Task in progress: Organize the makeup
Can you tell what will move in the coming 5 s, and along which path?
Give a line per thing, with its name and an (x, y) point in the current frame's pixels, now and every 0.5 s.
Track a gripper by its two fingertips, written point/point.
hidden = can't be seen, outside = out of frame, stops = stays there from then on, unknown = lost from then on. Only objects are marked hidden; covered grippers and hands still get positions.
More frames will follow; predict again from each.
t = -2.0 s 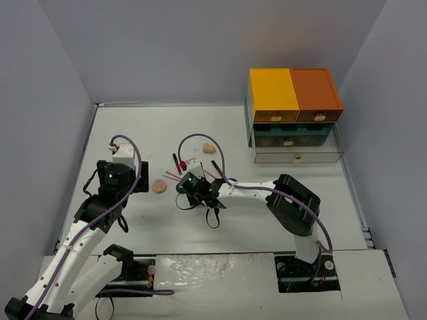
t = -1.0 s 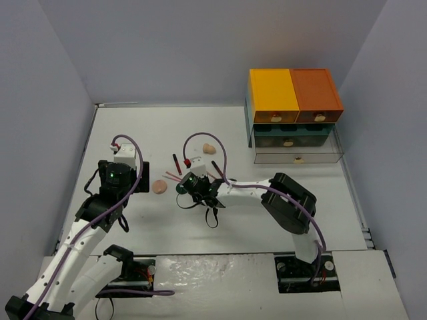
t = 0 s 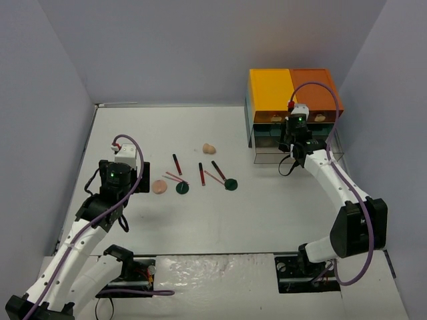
thin pink makeup brush: (214, 178) (214, 178) (214, 178) (214, 178) (214, 178) (215, 179) hidden hidden (270, 153) stops
robot's right gripper: (282, 143)/(283, 143) (262, 138)/(274, 137) (217, 167)/(224, 161) (212, 176)/(216, 172) (211, 181)/(214, 178) (212, 180)/(212, 180) (228, 145)/(228, 145) (271, 136)/(271, 136) (255, 136)/(262, 133) (185, 165)/(189, 161) (172, 178)/(174, 176)

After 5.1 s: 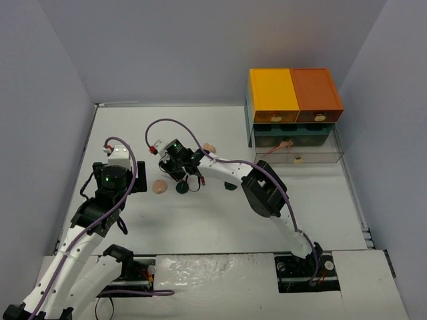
thin pink makeup brush: (177, 178) (177, 178) hidden hidden hidden hidden (288, 150) stops
robot's right gripper: (171, 177)/(172, 175) (169, 176)/(170, 175) (182, 183)/(182, 183) (208, 143)/(208, 143) (277, 128)/(277, 128) (260, 132)/(268, 129) (194, 169)/(201, 164) (174, 180)/(179, 177) (174, 179)/(174, 179) (163, 161)/(163, 161) (220, 130)/(220, 130)

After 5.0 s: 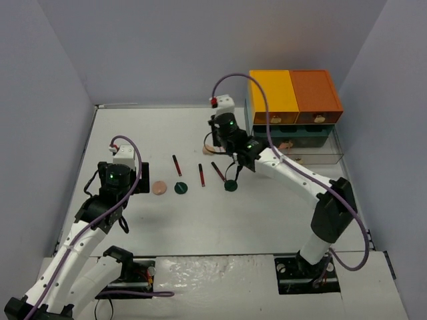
wide clear drawer: (296, 144) (296, 144) (296, 144) (295, 144) (294, 141) (287, 129) stops
robot's right gripper: (214, 131)/(214, 131) (292, 127)/(292, 127) (295, 128)/(302, 136) (309, 154)/(310, 155) (302, 158)/(304, 160) (298, 138)/(301, 141) (290, 132)/(296, 137) (305, 115)/(323, 118) (312, 121)/(329, 121) (307, 120)/(322, 118) (310, 119)/(324, 118)

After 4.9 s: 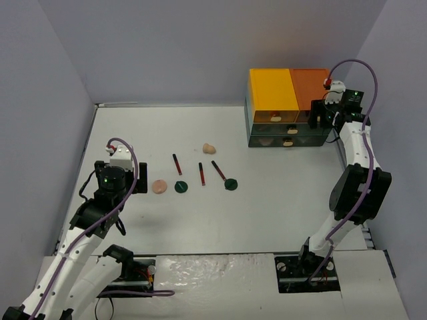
dark green round puff: (231, 185) (231, 185) (231, 185) (231, 185) (231, 185) (231, 185) (231, 185) (231, 185) hidden hidden (312, 130)
small clear drawer: (314, 97) (314, 97) (316, 108) (318, 119) (320, 127) stops
robot's right gripper: (309, 121)/(324, 119) (312, 118)/(323, 117) (314, 122)/(321, 121) (315, 138)/(323, 137) (310, 143)/(330, 143) (248, 137)/(267, 127) (225, 186)/(238, 179) (223, 190)/(237, 184) (231, 190)/(234, 189) (252, 148)/(252, 148) (319, 124)/(321, 125)

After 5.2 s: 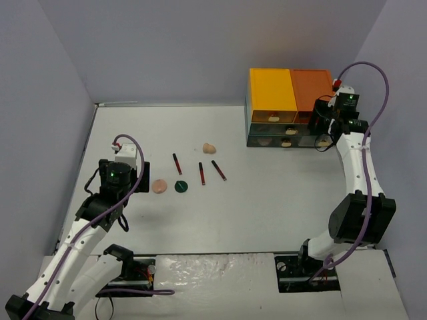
beige makeup sponge: (209, 149) (209, 149) (209, 149) (209, 149) (209, 147) hidden hidden (320, 132) hidden (320, 133) (320, 133)
robot's right gripper: (310, 124)/(324, 127) (276, 108)/(295, 104) (208, 140)/(220, 128) (202, 155)/(211, 146) (205, 149)/(205, 149) (239, 107)/(239, 107) (329, 119)/(330, 120) (310, 119)/(330, 122) (217, 141)/(233, 128) (180, 195)/(190, 180) (174, 195)/(183, 182)

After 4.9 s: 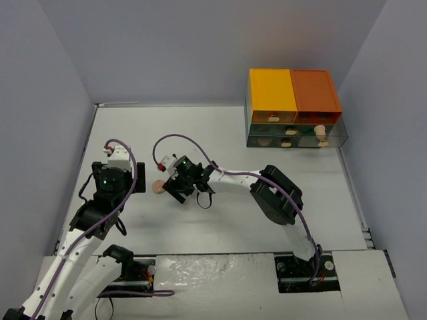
dark green round puff: (181, 187) hidden hidden hidden hidden (314, 127) hidden hidden hidden (314, 127) (314, 127)
pink round puff: (159, 187) (159, 187) (159, 187) (159, 187) (159, 187) (159, 187) (159, 187) (159, 185) (165, 176) (181, 164) (191, 161)
robot's left gripper: (113, 174)/(139, 175) (114, 174)/(140, 175) (115, 175)/(141, 176) (119, 175)/(145, 177) (126, 178)/(150, 181) (140, 187)/(161, 186) (151, 186)/(165, 185) (162, 187)/(162, 187) (166, 173)/(166, 173) (186, 164)/(186, 164) (191, 165)/(191, 165)
robot's right gripper: (175, 197)/(184, 183) (181, 190)/(181, 190) (215, 155)/(215, 155) (317, 118)/(317, 118) (306, 115)/(325, 119) (300, 105)/(324, 106) (288, 122)/(311, 122) (282, 124)/(304, 123) (248, 132)/(265, 125) (201, 158)/(212, 151) (194, 161)/(203, 155)

